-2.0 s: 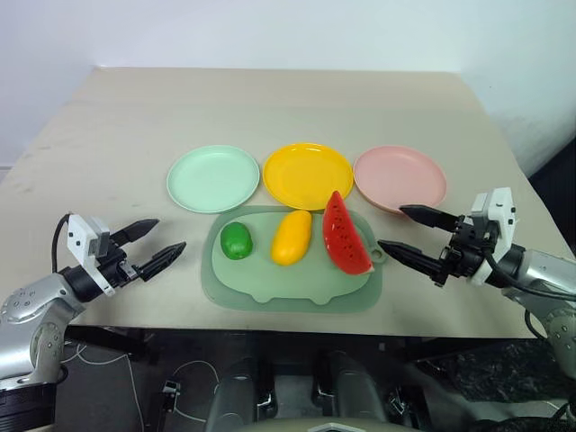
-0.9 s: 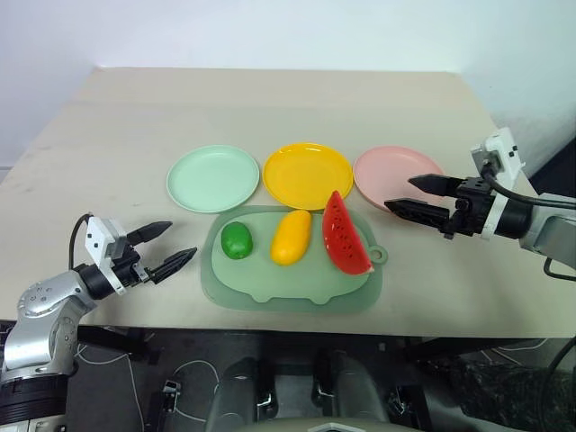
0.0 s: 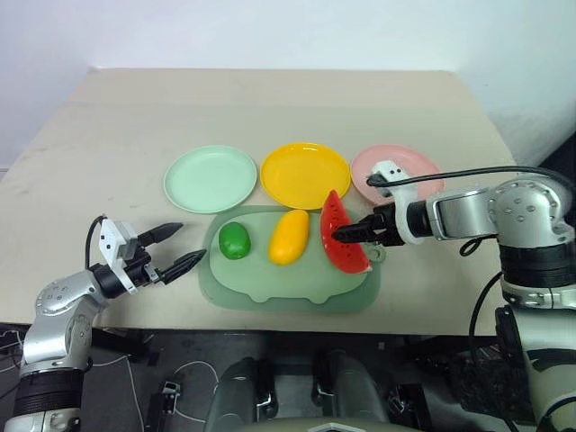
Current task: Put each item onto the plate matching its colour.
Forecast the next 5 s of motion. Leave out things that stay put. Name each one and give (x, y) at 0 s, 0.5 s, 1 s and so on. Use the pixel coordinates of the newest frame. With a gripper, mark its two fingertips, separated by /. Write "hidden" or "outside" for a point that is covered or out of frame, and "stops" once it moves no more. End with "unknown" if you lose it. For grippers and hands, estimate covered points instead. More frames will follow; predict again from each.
red watermelon slice: (342, 237) (345, 239) (348, 237) (384, 191) (392, 173) (394, 170) stops
yellow mango: (289, 238) (289, 238) (289, 238) (289, 238) (287, 238) (284, 238) (281, 238) (281, 238) (281, 236) (280, 234) (288, 217)
left gripper: (184, 224)/(207, 250) (196, 212)/(215, 245) (204, 209)/(222, 243) (212, 206)/(230, 240) (221, 204)/(240, 238) (213, 209)/(232, 243) (204, 212)/(223, 246) (211, 203)/(229, 237) (213, 207)/(232, 239) (208, 213)/(227, 245) (205, 216)/(223, 248)
right gripper: (342, 229)/(331, 235) (338, 238)/(329, 241) (342, 239)/(335, 243) (375, 197)/(368, 200) (386, 176)/(381, 179) (397, 148)/(391, 153) (392, 133)/(384, 138) (301, 186)/(292, 193) (276, 220)/(268, 229) (274, 232)/(268, 240) (282, 221)/(276, 227)

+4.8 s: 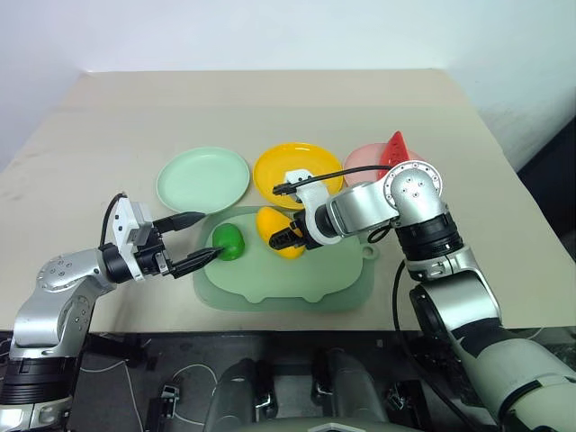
yellow mango: (280, 233) (300, 193) (304, 174) (298, 169) (298, 169) (300, 169) (303, 169) (305, 170) stops
green lime: (228, 242) (226, 242) (226, 242) (226, 242) (226, 242) (228, 242) (230, 242) (233, 241) (245, 235) (251, 227) (228, 193)
left gripper: (206, 215)/(225, 247) (202, 217)/(221, 249) (200, 219)/(220, 250) (200, 219)/(220, 250) (197, 214)/(219, 243) (192, 212)/(216, 238) (191, 209)/(216, 233) (207, 215)/(231, 237) (232, 224)/(255, 242) (238, 226)/(259, 240) (216, 199)/(235, 207)
right gripper: (275, 237)/(268, 244) (294, 197)/(288, 203) (298, 179)/(291, 184) (292, 175)/(285, 181) (326, 173)/(307, 183) (327, 182)/(304, 206) (317, 196)/(296, 231) (318, 198)/(298, 235) (323, 193)/(302, 230) (328, 190)/(306, 226) (331, 190)/(308, 225)

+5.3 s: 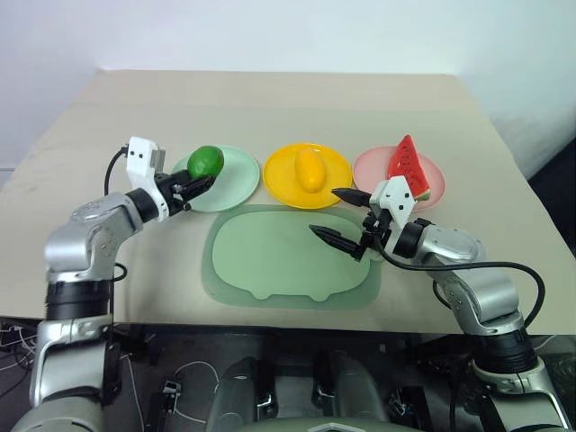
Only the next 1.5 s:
left gripper: (194, 172)/(216, 177) (199, 171)/(224, 175) (188, 175)/(220, 184) (172, 172)/(203, 185)

